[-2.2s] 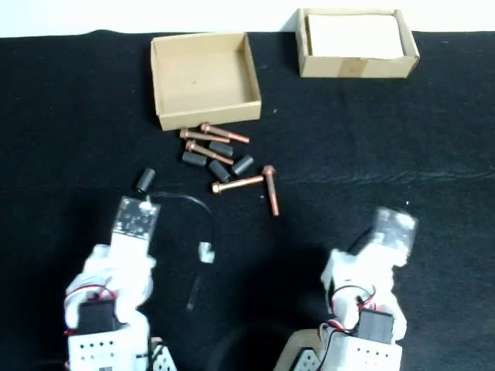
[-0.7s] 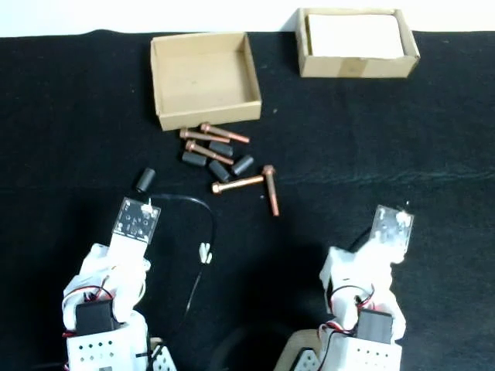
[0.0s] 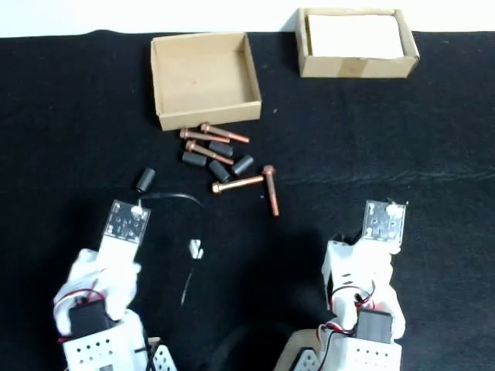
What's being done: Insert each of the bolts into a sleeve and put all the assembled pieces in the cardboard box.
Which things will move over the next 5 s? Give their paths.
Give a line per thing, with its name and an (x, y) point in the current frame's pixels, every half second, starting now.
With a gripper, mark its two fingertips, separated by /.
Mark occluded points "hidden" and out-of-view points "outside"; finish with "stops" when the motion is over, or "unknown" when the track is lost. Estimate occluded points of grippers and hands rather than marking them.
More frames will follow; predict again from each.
black sleeve: (145, 180) (145, 180) (145, 180) (145, 180) (145, 180) hidden hidden hidden (173, 261) hidden hidden
left gripper: (111, 248)/(118, 250) (92, 248)/(100, 250) (66, 246)/(76, 247) (54, 197)/(76, 193) (8, 209)/(31, 202) outside outside outside outside outside outside
right gripper: (353, 236)/(364, 237) (331, 200)/(355, 198) (311, 151)/(336, 144) (235, 143)/(259, 138) (167, 158)/(190, 155) (142, 176)/(164, 174) (142, 182)/(161, 181) (150, 185)/(168, 177) (159, 188)/(175, 174) (163, 267)/(166, 247) (172, 288)/(171, 273)

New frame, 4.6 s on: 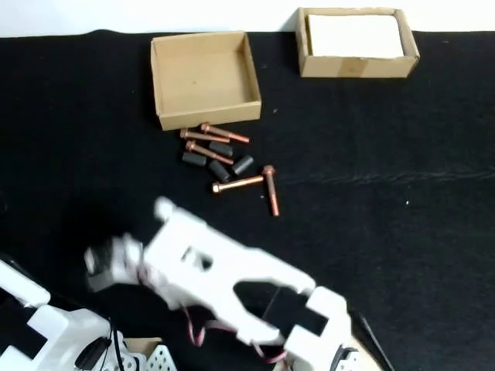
copper bolt: (271, 190) (271, 190) (271, 190) hidden (271, 190) (271, 190) (271, 190) (270, 190) hidden hidden (283, 218)
left gripper: outside outside outside (2, 213)/(17, 207) (169, 164)/(195, 167) (252, 176)/(278, 181) (257, 183)/(279, 187) (261, 186)/(276, 190) (275, 196)/(288, 207) (275, 200)/(289, 208) (280, 204)/(292, 210)
right gripper: (169, 282)/(169, 263) (173, 290)/(172, 276) (174, 274)/(172, 263) (247, 207)/(254, 199) (366, 226)/(376, 222) (370, 254)/(381, 254) stops

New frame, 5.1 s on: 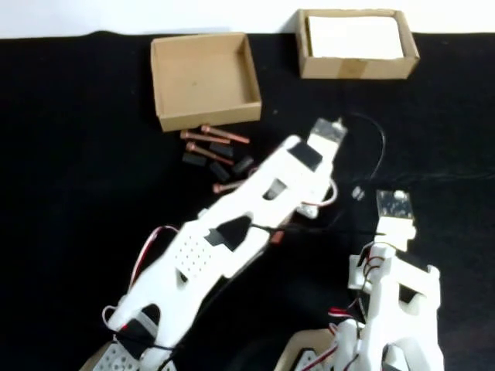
black sleeve: hidden hidden (391, 209) (278, 186) (264, 196) hidden hidden (262, 196) (266, 196) (271, 194) (261, 151)
copper bolt: (285, 219) hidden (225, 117) (186, 163) (250, 149) (268, 149) (267, 146) (266, 145) (268, 157) (271, 179) (263, 143)
left gripper: (284, 206)/(293, 211) (273, 165)/(282, 169) (219, 122)/(231, 128) (179, 166)/(193, 170) (243, 151)/(256, 155) (261, 151)/(274, 155) (260, 145)/(272, 149) (259, 143)/(272, 146) (256, 149)/(272, 160) (229, 157)/(254, 174) (152, 169)/(182, 178)
right gripper: (370, 254)/(381, 254) (378, 241)/(389, 242) (384, 213)/(399, 213) (273, 194)/(286, 189) (259, 202)/(271, 196) (257, 202)/(269, 196) (257, 202)/(269, 196) (257, 202)/(269, 196) (260, 200)/(273, 195) (265, 198)/(278, 193) (255, 156)/(268, 152)

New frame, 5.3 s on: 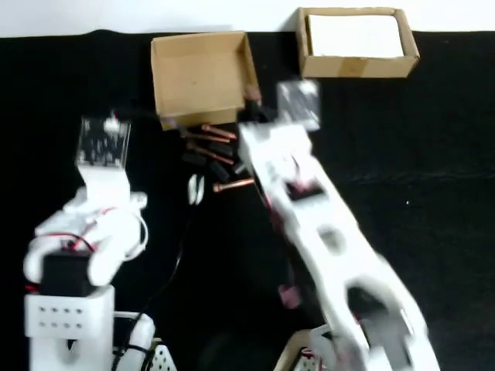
black sleeve: (252, 109) (230, 73) (224, 76) (225, 87) (227, 90) (229, 94) stops
copper bolt: (252, 103) (230, 69) (224, 72) (226, 82) (227, 86) (228, 90) stops
left gripper: (97, 184)/(128, 185) (105, 206)/(127, 208) (111, 214)/(130, 216) (110, 215)/(129, 217) (107, 218)/(127, 219) (105, 220)/(126, 220) (104, 220)/(125, 220) (104, 220)/(125, 220) (108, 218)/(129, 218) (131, 206)/(152, 207) (174, 188)/(197, 188)
right gripper: (245, 114)/(259, 111) (223, 79)/(237, 77) (217, 79)/(230, 76) (215, 104)/(230, 99) (212, 134)/(229, 128) (209, 165)/(228, 157) (212, 174)/(227, 167) (215, 171)/(225, 166) (230, 146)/(240, 142) (307, 118)/(319, 117) (336, 184)/(347, 186)

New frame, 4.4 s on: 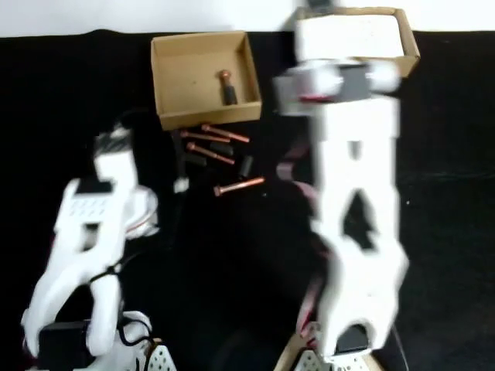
copper bolt: (239, 186) (239, 186) (239, 186) (239, 186) (239, 186) (234, 183) (230, 180) (224, 183) (217, 190) (209, 196) (207, 201)
left gripper: (122, 209)/(143, 211) (166, 192)/(188, 192) (209, 174)/(234, 172) (217, 185)/(240, 182) (220, 186)/(241, 184) (217, 183)/(236, 178) (213, 180)/(232, 172) (209, 180)/(228, 173) (205, 181)/(224, 177) (200, 182)/(220, 181) (203, 184)/(216, 187)
right gripper: (302, 104)/(313, 103) (330, 171)/(341, 172) (359, 237)/(369, 241) (360, 243)/(370, 249) stops

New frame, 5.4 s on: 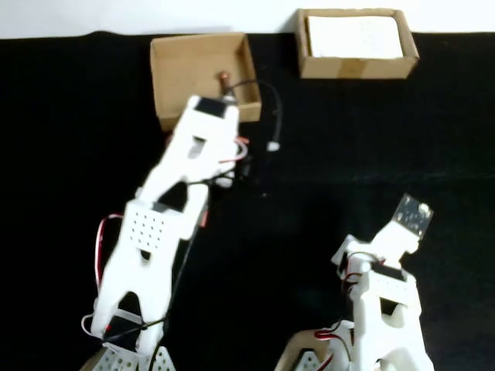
black sleeve: hidden hidden (305, 211) (293, 207) (273, 199) (256, 193) (252, 192) stops
copper bolt: (207, 201) (215, 182) (230, 159) (233, 155) (228, 163) (225, 168) (229, 161) (233, 155) (236, 150) (238, 148) (241, 145)
left gripper: (206, 185)/(215, 187) (213, 167)/(223, 169) (227, 156)/(237, 160) (227, 154)/(239, 160) (218, 158)/(232, 167) (213, 160)/(228, 171) (219, 157)/(234, 166) (226, 154)/(240, 161) (230, 151)/(243, 156) (232, 147)/(245, 152) (234, 143)/(247, 148)
right gripper: (360, 243)/(370, 249) (363, 240)/(372, 246) (317, 222)/(329, 221) (287, 211)/(300, 207) (268, 205)/(281, 199) (251, 199)/(264, 193) (248, 198)/(260, 191) (244, 197)/(255, 190) stops

